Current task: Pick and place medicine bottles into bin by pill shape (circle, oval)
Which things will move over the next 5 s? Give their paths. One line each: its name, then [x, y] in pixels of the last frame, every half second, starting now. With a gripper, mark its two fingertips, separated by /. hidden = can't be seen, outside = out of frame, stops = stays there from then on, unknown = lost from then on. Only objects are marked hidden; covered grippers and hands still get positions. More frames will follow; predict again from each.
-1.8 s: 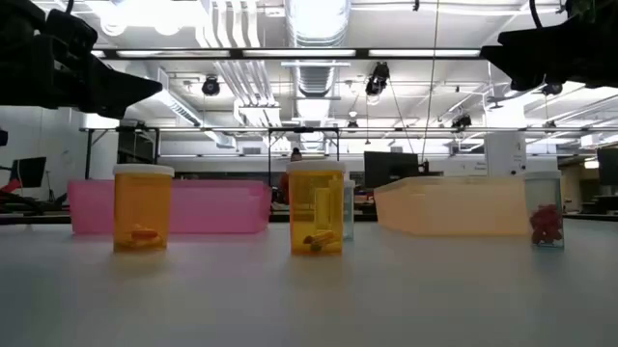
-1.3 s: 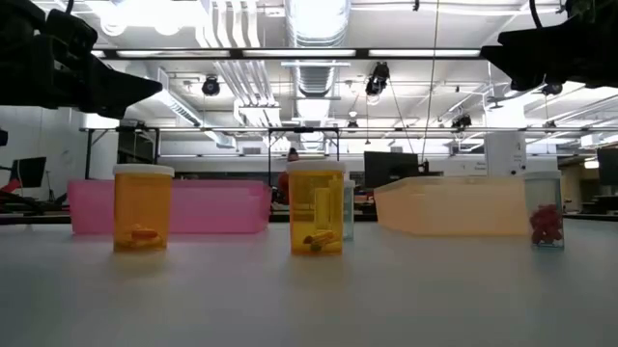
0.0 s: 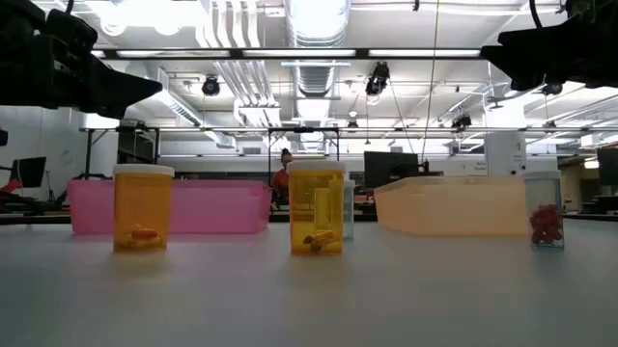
robot's left gripper: [157, 98]/[157, 97] [157, 98]/[157, 97] [157, 98]/[157, 97] [157, 98]/[157, 98] [158, 50]/[158, 49] [143, 5]/[143, 4] outside outside outside outside [138, 50]/[138, 50]
robot's right gripper: [501, 53]/[484, 62] [501, 53]/[484, 62] [501, 53]/[484, 62] [502, 47]/[484, 60] [503, 39]/[484, 60] [500, 24]/[486, 41] [498, 25]/[485, 42] outside/[499, 4] outside stops

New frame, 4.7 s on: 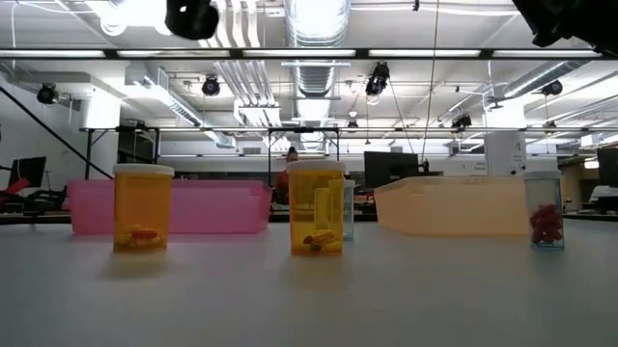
amber pill bottle with orange capsules: [142, 208] [142, 208] [142, 208] [142, 208] [142, 208] [142, 208] [142, 208] [141, 209] [161, 180] [228, 99] [184, 152]
robot's left gripper: outside [102, 92]/[102, 92] [117, 129]/[119, 124] [144, 131]/[119, 114] [158, 137]/[131, 126] [154, 157]/[129, 147] [156, 170]/[132, 163] [155, 174]/[135, 167] [173, 149]/[157, 138] [226, 84]/[225, 67] [184, 136]/[194, 130]

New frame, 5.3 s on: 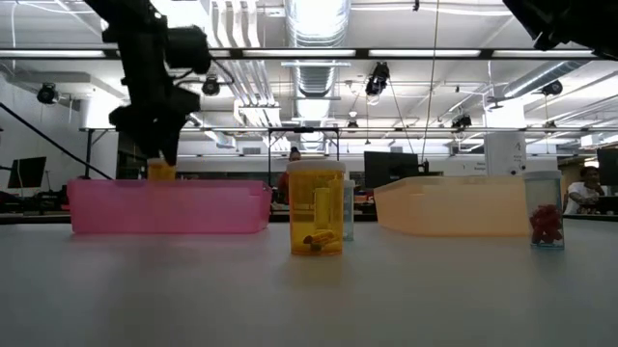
amber pill bottle with orange capsules: [161, 180] [146, 197] [146, 198] hidden hidden hidden hidden hidden hidden hidden hidden
robot's left gripper: [156, 164]/[168, 162] [143, 177]/[156, 178] [143, 178]/[157, 178] [145, 177]/[160, 178] [143, 176]/[159, 177] [198, 130]/[210, 123] [254, 47]/[254, 35] outside outside outside outside
robot's right gripper: outside/[501, 2] outside/[501, 2] outside/[501, 2] outside/[501, 2] outside/[501, 2] outside/[501, 2] outside/[495, 12] outside/[472, 2] outside/[415, 20] [360, 25]/[368, 48] [309, 62]/[324, 77]

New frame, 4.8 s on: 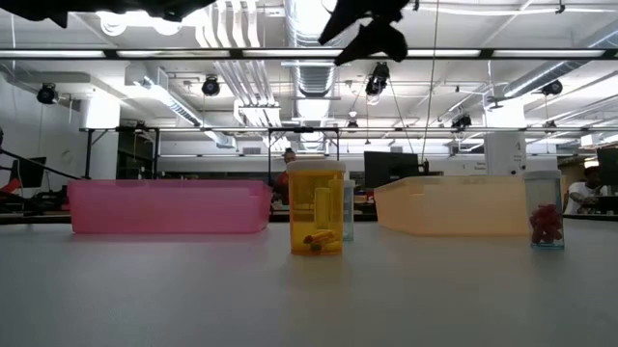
small white pill bottle: hidden hidden hidden hidden hidden hidden hidden hidden hidden [279, 152] [240, 151]
robot's right gripper: [316, 41]/[330, 60] [314, 103]/[330, 110] [313, 149]/[329, 150] [322, 172]/[337, 171] [319, 173]/[334, 172] [309, 186]/[325, 186] [311, 202]/[327, 201] [314, 208]/[326, 207] [311, 183]/[322, 183] [271, 142]/[281, 144] [231, 152]/[241, 155]

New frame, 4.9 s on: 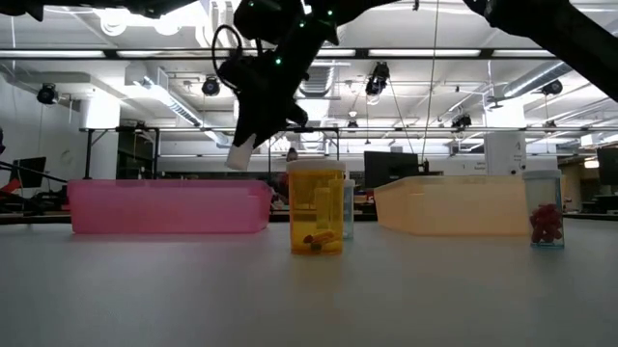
robot's left gripper: outside outside outside outside outside outside [236, 6]/outside [266, 24]/[263, 4] [298, 32]/[290, 7] [310, 96]/[298, 79] [311, 122]/[298, 97]
robot's right gripper: [236, 146]/[246, 149] [226, 180]/[236, 181] [229, 199]/[238, 198] [226, 198]/[240, 197] [243, 143]/[255, 146] [298, 79]/[306, 88] [361, 24]/[360, 40] outside/[411, 14] outside outside outside

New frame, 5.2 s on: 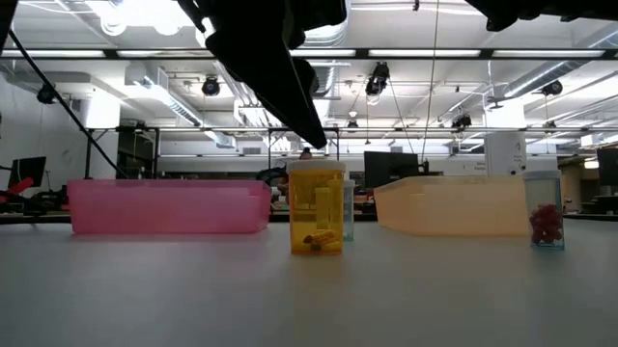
amber pill bottle with yellow and dark capsules: [316, 207] [316, 207] [316, 207] [316, 207] [316, 207] [311, 197] [285, 143] [261, 122] [239, 151] [216, 180] [203, 198]
robot's left gripper: [315, 138]/[297, 116] [325, 147]/[310, 130] [329, 150]/[319, 134] [320, 165]/[311, 150] [317, 172]/[311, 163] [316, 170]/[312, 163] [305, 140]/[300, 130] [249, 81]/[251, 72] [201, 121]/[212, 118] [197, 161]/[211, 160] [197, 184]/[211, 186]

